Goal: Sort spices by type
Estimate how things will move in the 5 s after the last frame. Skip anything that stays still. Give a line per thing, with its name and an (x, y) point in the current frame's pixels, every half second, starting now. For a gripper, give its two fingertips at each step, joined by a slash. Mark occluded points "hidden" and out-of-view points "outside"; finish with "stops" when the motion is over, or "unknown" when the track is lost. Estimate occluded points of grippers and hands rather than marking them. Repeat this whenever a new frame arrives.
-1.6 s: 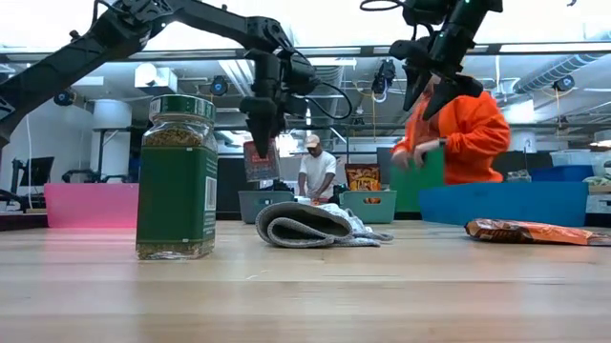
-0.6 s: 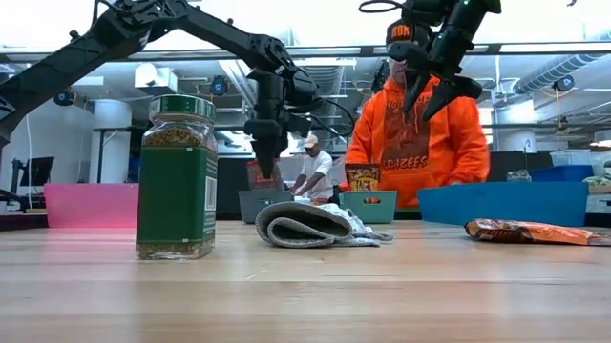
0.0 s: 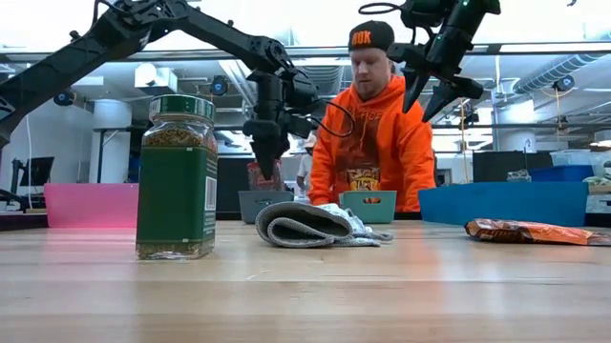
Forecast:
red-lidded spice container: (264, 182) (262, 192) (263, 198) (267, 200) stops
robot's left gripper: (271, 180)/(267, 179) (266, 193)/(262, 192) (267, 196)/(262, 195) (278, 164)/(279, 164) (275, 143)/(274, 138) (268, 179)/(268, 179) (274, 185)/(274, 185) (271, 184)/(271, 184) (284, 139)/(284, 139) (285, 61)/(285, 61) (247, 7)/(247, 7)
robot's right gripper: (406, 113)/(422, 121) (405, 113)/(422, 121) (405, 113)/(422, 121) (405, 113)/(422, 121) (405, 113)/(422, 121) (406, 113)/(423, 121) (405, 113)/(422, 121) (404, 113)/(422, 121) (404, 111)/(421, 120) (456, 73)/(473, 88) (491, 50)/(511, 66)

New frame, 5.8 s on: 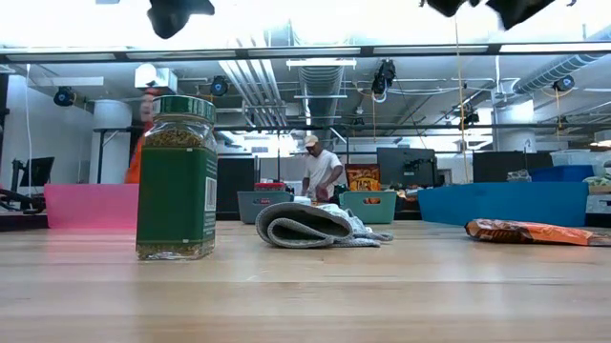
red-lidded spice container: hidden hidden hidden hidden hidden hidden hidden (471, 81) (371, 91) (305, 102) (298, 101)
robot's left gripper: (212, 12)/(212, 12) outside (223, 5)/(223, 5) (217, 8)/(217, 8) (205, 14)/(205, 14) (210, 17)/(210, 17) (211, 17)/(211, 17) outside outside (233, 30)/(233, 19) (267, 89)/(275, 80)
robot's right gripper: (481, 2)/(509, 22) outside outside outside outside outside outside (587, 72)/outside (347, 83)/(362, 102) (303, 95)/(307, 103) (302, 99)/(300, 101)

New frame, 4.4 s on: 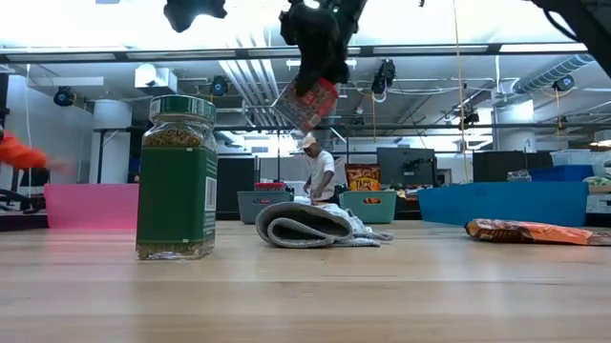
red-lidded spice container: (306, 103) (297, 100) (300, 102) (303, 104) (302, 105) (280, 86) (270, 60) (267, 52) (285, 106) (274, 143) (269, 162)
robot's left gripper: (227, 17)/(226, 8) (264, 79)/(270, 68) (290, 95)/(297, 89) (292, 100)/(296, 96) (289, 103)/(293, 100) (265, 87)/(268, 82) (255, 63)/(258, 56) (255, 55)/(258, 46) (235, 82)/(246, 73) (229, 60)/(241, 52) (227, 62)/(240, 54)
robot's right gripper: (305, 94)/(310, 103) (299, 96)/(298, 99) (304, 101)/(300, 102) (303, 97)/(299, 100) (301, 96)/(299, 100) (296, 73)/(300, 85) (280, 39)/(279, 66) (273, 35)/(271, 48) (288, 82)/(289, 92) (271, 127)/(275, 134) (274, 151)/(279, 155)

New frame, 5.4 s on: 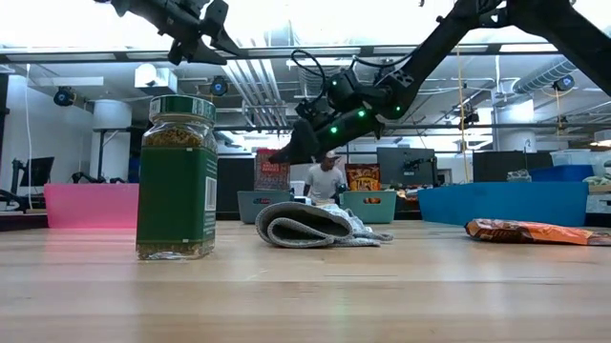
red-lidded spice container: (272, 171) (265, 180) (263, 190) (264, 195) (264, 198) stops
robot's left gripper: (228, 62)/(240, 54) (227, 44)/(240, 34) (226, 45)/(239, 36) (227, 47)/(239, 38) (227, 47)/(239, 38) (226, 49)/(238, 40) stops
robot's right gripper: (275, 159)/(279, 161) (268, 172)/(272, 173) (267, 183)/(271, 183) (267, 183)/(272, 183) (265, 174)/(270, 175) (275, 146)/(279, 151) (275, 154)/(276, 154) (279, 179)/(279, 179) (283, 180)/(283, 180) (266, 174)/(266, 174) (260, 174)/(260, 174)

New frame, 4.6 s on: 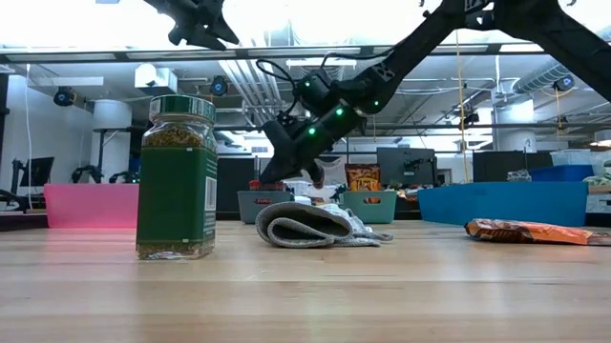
robot's left gripper: (226, 49)/(238, 43) (226, 50)/(237, 45) (226, 50)/(237, 45) (226, 50)/(237, 45) (226, 50)/(237, 45) (225, 52)/(236, 46) (236, 51)/(239, 38) (243, 46)/(247, 33) (242, 36)/(249, 17) (242, 30)/(250, 8) (247, 22)/outside
robot's right gripper: (264, 177)/(264, 177) (260, 179)/(260, 179) (260, 180)/(261, 180) (260, 178)/(260, 178) (261, 179)/(261, 179) (256, 160)/(256, 160) (341, 102)/(341, 102) (493, 61)/(493, 61) (585, 117)/(586, 117) (577, 172)/(596, 180) (598, 215)/(608, 225)

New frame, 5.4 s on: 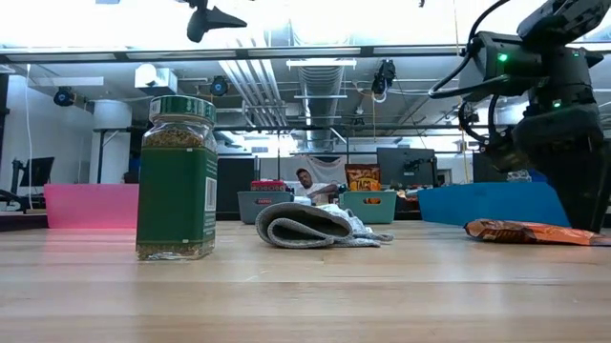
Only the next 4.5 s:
orange seasoning packet: (537, 232) (530, 232) (471, 227) (432, 224) (423, 223) (413, 222) (410, 221) (411, 178) (384, 104) (351, 28)
robot's left gripper: (247, 24)/(254, 1) (255, 25)/(259, 1) (275, 38)/(270, 9) (312, 31)/(307, 1) outside outside outside outside outside (314, 2)/outside
robot's right gripper: outside (581, 241)/(581, 241) (470, 124)/(470, 124) (433, 104)/(433, 104) (416, 178)/(418, 181) (419, 223)/(425, 230) (427, 255)/(428, 255) (407, 172)/(407, 172) (370, 17)/(370, 18) outside

